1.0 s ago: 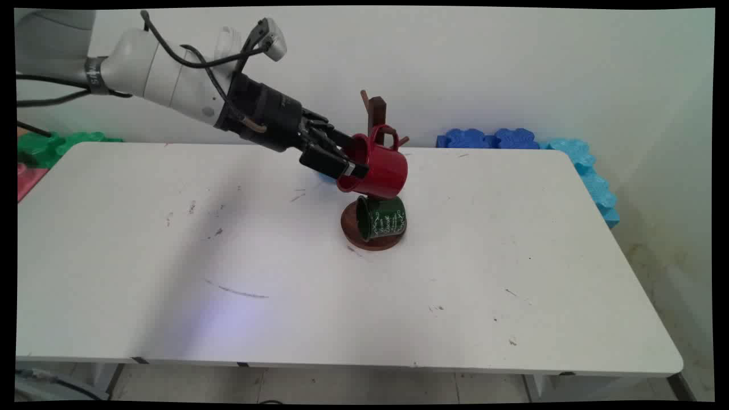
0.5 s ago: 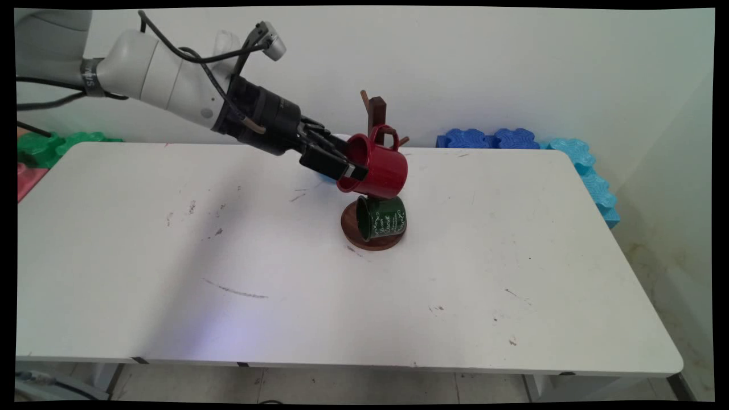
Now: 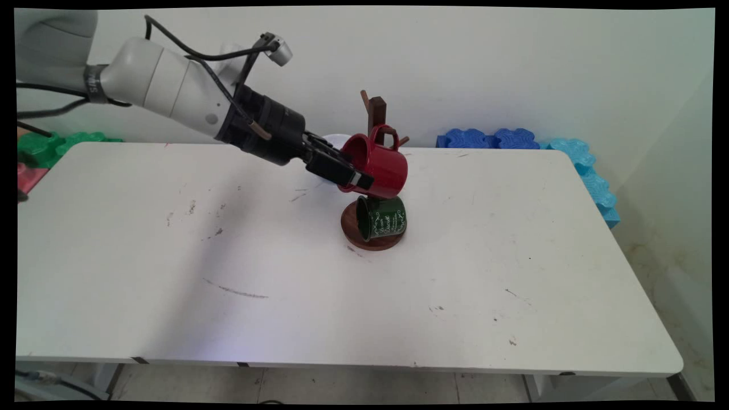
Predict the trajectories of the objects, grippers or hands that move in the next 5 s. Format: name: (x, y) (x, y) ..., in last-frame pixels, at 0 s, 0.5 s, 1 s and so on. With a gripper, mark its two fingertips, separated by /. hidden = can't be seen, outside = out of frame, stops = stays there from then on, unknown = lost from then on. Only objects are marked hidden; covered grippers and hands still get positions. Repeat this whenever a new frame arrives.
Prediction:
red mug: (375, 165) (375, 165) (375, 165) (382, 166) (385, 166) (387, 166) (388, 166) (389, 165) (375, 173) (359, 182) (343, 191)
robot gripper: (372, 183)/(368, 166) (383, 183)/(377, 167) (394, 183)/(386, 167) (393, 178)/(386, 165) (395, 178)/(390, 172) (396, 179)/(392, 175) (396, 179)/(393, 175) (396, 180)/(393, 175) (378, 190)/(376, 185) (359, 200)/(358, 195) (339, 211)/(339, 205)

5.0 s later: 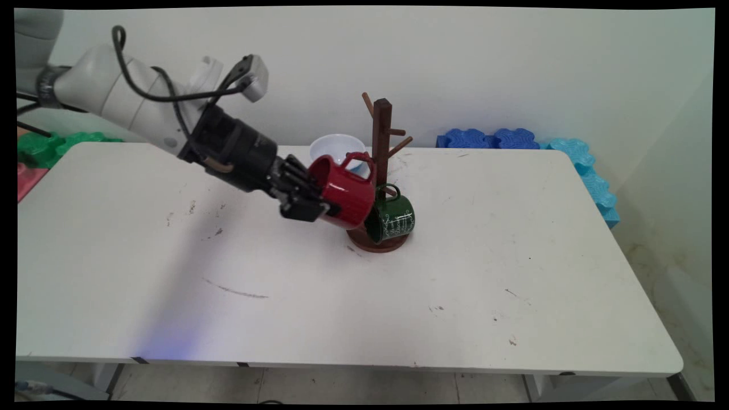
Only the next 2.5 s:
red mug: (343, 191) (313, 190) (282, 189) (273, 185) stops
robot gripper: (339, 211)/(339, 205) (309, 209)/(309, 203) (278, 207)/(278, 202) (268, 205)/(268, 199) stops

